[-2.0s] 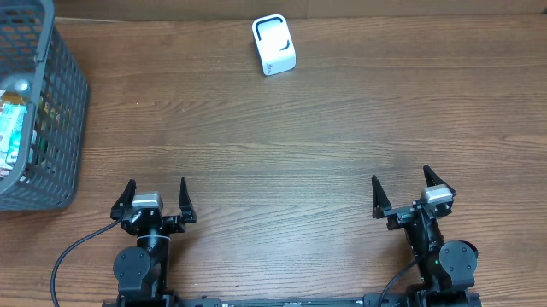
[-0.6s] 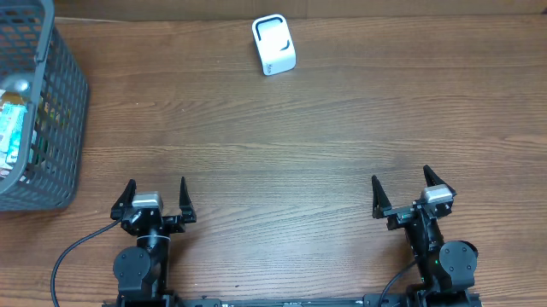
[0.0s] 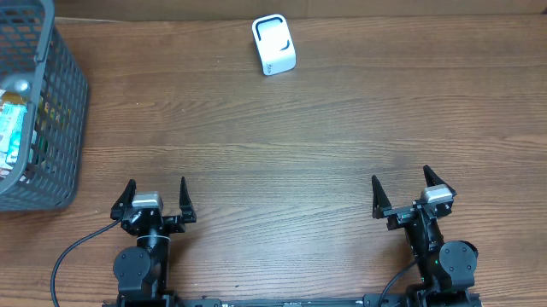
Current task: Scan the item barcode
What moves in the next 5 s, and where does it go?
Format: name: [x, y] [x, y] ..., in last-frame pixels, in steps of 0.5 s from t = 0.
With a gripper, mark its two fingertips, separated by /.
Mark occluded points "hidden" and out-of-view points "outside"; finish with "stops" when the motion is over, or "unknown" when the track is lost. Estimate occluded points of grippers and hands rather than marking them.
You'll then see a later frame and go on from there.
robot's left gripper: [135, 181]/[182, 179] [135, 181]/[181, 179] [135, 181]/[181, 179] [135, 181]/[181, 179] [135, 181]/[181, 179] [135, 181]/[181, 179] [135, 181]/[181, 179] [135, 181]/[181, 179] [135, 181]/[181, 178] [126, 164]/[181, 170] [47, 223]/[139, 239]

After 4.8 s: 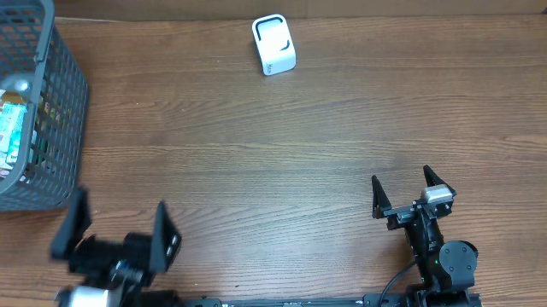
robot's left gripper: [84, 184]/[158, 197] outside/[111, 301] outside outside outside/[76, 66] outside outside [23, 21]/[94, 16] outside outside/[13, 122] [2, 157]/[40, 134]

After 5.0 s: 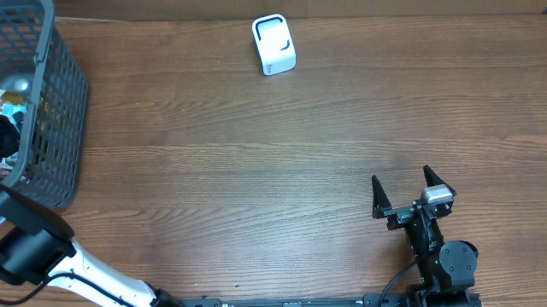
green-lidded jar: hidden hidden hidden hidden hidden [87, 63] [153, 61] [237, 75] [264, 93] [277, 121] [279, 141]
robot's left gripper: [2, 157]/[40, 134] [22, 157]/[59, 137] [25, 164]/[61, 144] [30, 162]/[53, 149] outside [10, 74]/[38, 54] [141, 68]/[171, 58] [221, 83]/[252, 83] [248, 99]/[280, 103] [258, 123]/[288, 124] [270, 149]/[297, 147]

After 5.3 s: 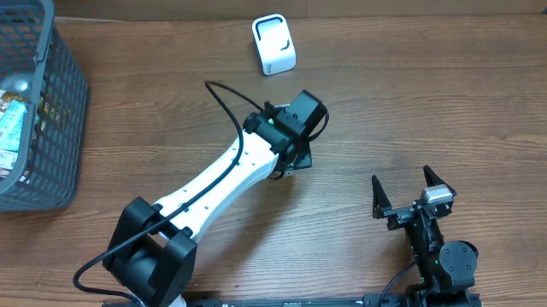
small teal tissue pack: hidden hidden hidden [279, 166] [279, 166] [279, 166] [279, 166] [260, 160] [249, 166] [244, 179] [243, 181]
robot's left gripper: [272, 161]/[297, 157] [269, 169]/[293, 165] [260, 174]/[297, 167] [261, 156]/[302, 153] [255, 154]/[280, 152] [264, 165]/[283, 165] [275, 165]/[279, 165] [253, 154]/[256, 154] [241, 165]/[245, 165] [238, 177]/[243, 177] [229, 179]/[251, 178]

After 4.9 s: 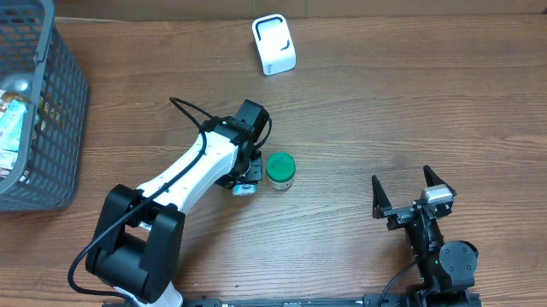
small teal tissue pack: [244, 181] [239, 180] [239, 180] [239, 180] [239, 180] [239, 180] [239, 180] [239, 180] [238, 180] [236, 180] [229, 175]
robot's left gripper: [232, 179]/[248, 178] [224, 178]/[250, 179] [235, 145]/[264, 145] [226, 151]/[252, 151] [217, 167]/[234, 165] [223, 187]/[239, 184] [224, 185]/[239, 182] [222, 184]/[235, 180] [224, 182]/[235, 179] [229, 182]/[235, 181] [214, 162]/[214, 162]

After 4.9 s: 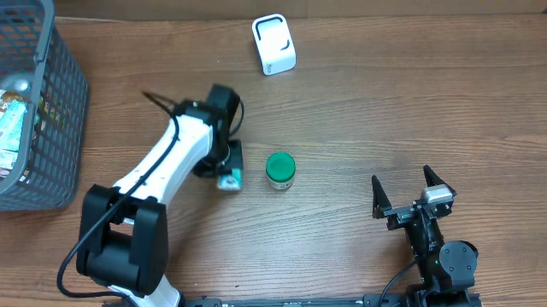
small teal tissue pack: [229, 175] hidden hidden hidden [189, 152] [185, 152] [177, 151] stops
robot's left gripper: [223, 171]/[223, 171] [195, 154]/[195, 154] [185, 151]/[185, 151] [190, 152]/[190, 152] [186, 149]/[192, 152] [187, 150]/[191, 151] [194, 149]/[199, 150] [151, 108]/[190, 107] outside/[27, 5] outside outside/[25, 68]

